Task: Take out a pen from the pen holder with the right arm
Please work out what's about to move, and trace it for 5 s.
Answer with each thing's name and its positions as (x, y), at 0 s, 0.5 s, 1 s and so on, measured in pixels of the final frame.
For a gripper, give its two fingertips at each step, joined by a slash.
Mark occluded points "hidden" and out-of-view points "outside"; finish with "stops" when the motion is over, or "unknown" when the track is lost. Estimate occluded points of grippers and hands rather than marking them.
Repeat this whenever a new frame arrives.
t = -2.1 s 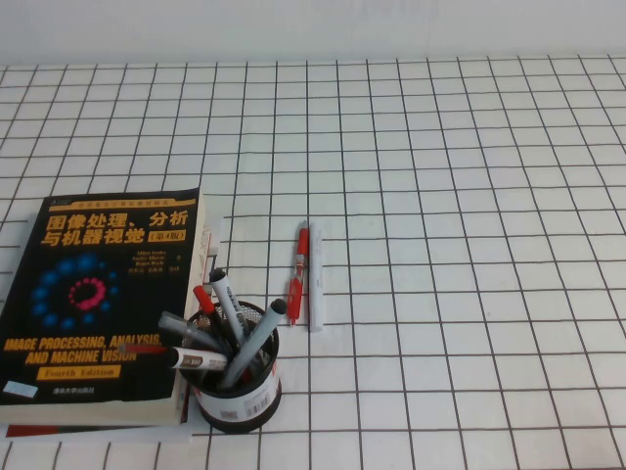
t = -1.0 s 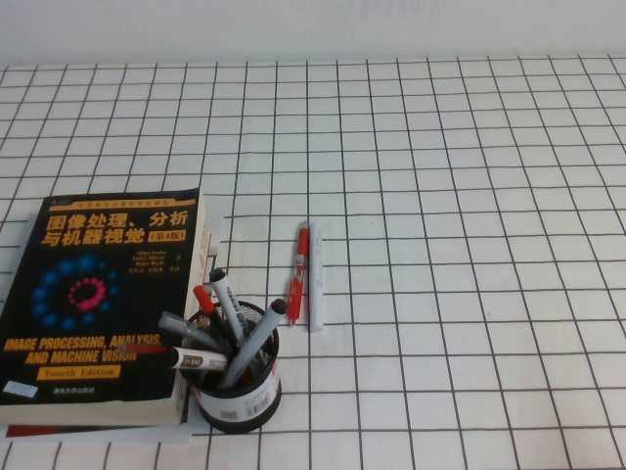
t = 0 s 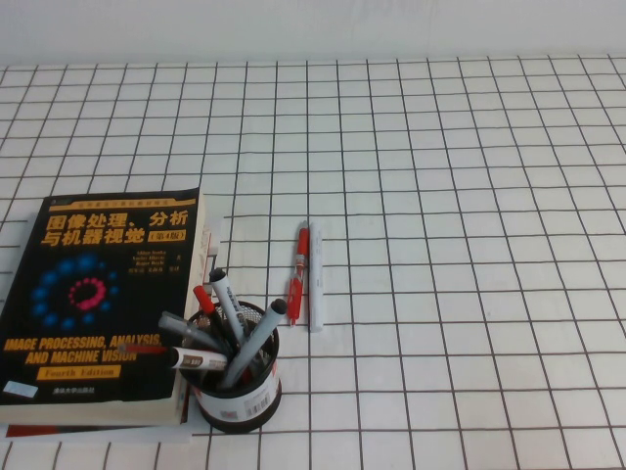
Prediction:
black robot gripper: outside outside (455, 285)/(459, 270) (337, 291)/(367, 274) (278, 322)/(321, 297) (264, 320)/(309, 301) (258, 310)/(303, 298) (253, 300)/(292, 291) (253, 295)/(283, 288) (256, 294)/(277, 289) (254, 278)/(275, 272)

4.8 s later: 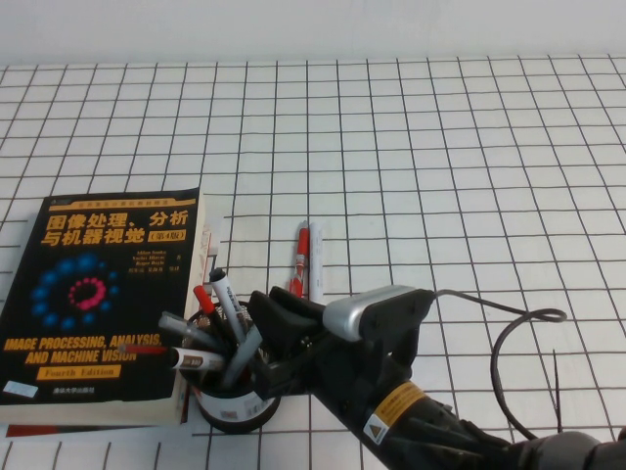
white marker with black cap: (244, 352) (251, 328) (290, 311) (328, 295) (337, 280) (325, 282) (335, 283) (347, 283) stops
black robot gripper: (253, 294)/(274, 289) (255, 255)/(278, 248) (285, 241)/(307, 235) (314, 227)/(337, 223) (319, 219)/(343, 218) (312, 230)/(334, 230) (306, 224)/(341, 230) (326, 194)/(352, 218) (471, 276)/(471, 266) outside outside

